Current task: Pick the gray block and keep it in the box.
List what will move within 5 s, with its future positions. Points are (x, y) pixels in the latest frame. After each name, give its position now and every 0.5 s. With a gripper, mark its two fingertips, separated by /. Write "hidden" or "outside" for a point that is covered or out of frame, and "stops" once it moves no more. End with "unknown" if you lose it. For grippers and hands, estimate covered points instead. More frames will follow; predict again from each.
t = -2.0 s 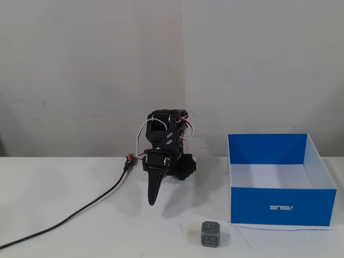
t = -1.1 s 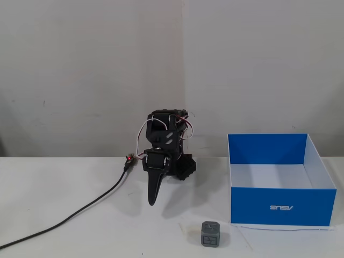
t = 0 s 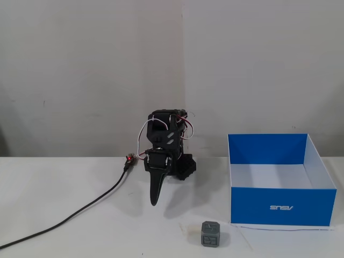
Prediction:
gray block: (211, 234) (211, 234) (211, 234) (211, 234) (211, 234) (211, 234) (211, 234) (211, 234) (211, 234) (212, 224) (213, 214)
gripper: (156, 205)/(156, 205) (157, 205)/(157, 205) (165, 197)/(165, 197) (177, 196)/(176, 196) (189, 202)/(185, 209) (200, 211)/(195, 225) (207, 215)/(201, 234) (212, 223)/(207, 242) (214, 231)/(210, 247) (214, 231)/(212, 241) (216, 219)/(214, 227)

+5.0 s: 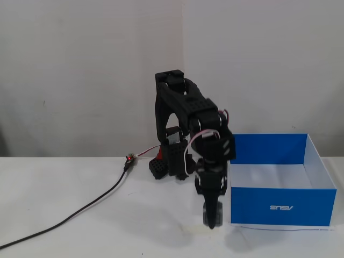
gripper: (216, 219)/(214, 227) (240, 186)/(245, 192) (271, 150)/(283, 152) (269, 149)/(283, 150) (221, 166)/(224, 167) (166, 188)/(166, 188) (160, 196)/(160, 196) (160, 204)/(160, 204) (161, 205)/(161, 205) (158, 205)/(158, 205) (156, 205)/(156, 205)

